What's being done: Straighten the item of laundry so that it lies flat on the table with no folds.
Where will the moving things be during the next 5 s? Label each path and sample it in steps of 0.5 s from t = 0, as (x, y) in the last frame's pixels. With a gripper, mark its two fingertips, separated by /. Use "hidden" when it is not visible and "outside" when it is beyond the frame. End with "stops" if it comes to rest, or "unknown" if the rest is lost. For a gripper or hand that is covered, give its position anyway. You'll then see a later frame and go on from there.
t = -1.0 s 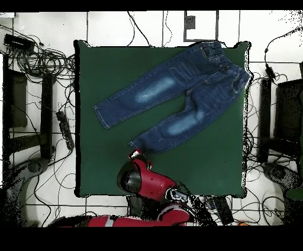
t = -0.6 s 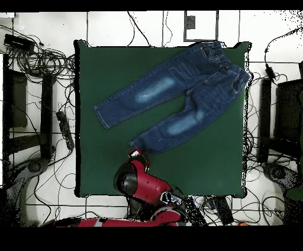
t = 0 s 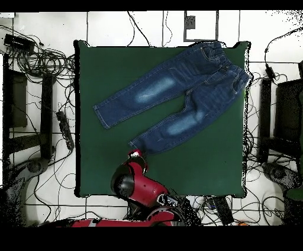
blue denim jeans: (178, 96) (176, 97) (173, 97) stops
gripper: (144, 153)/(144, 153) (134, 152)/(134, 152) (122, 147)/(122, 147) (116, 144)/(116, 144) (113, 139)/(116, 147) (112, 141)/(115, 149) (115, 144)/(118, 152) (136, 156)/(140, 165) (171, 164)/(176, 173) (195, 169)/(199, 178) (200, 170)/(205, 179)

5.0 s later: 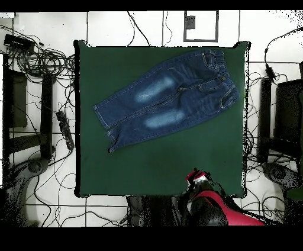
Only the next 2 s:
gripper: (189, 168)/(193, 178) (200, 169)/(204, 179) (201, 171)/(206, 180) (203, 170)/(209, 178) (199, 167)/(205, 176)

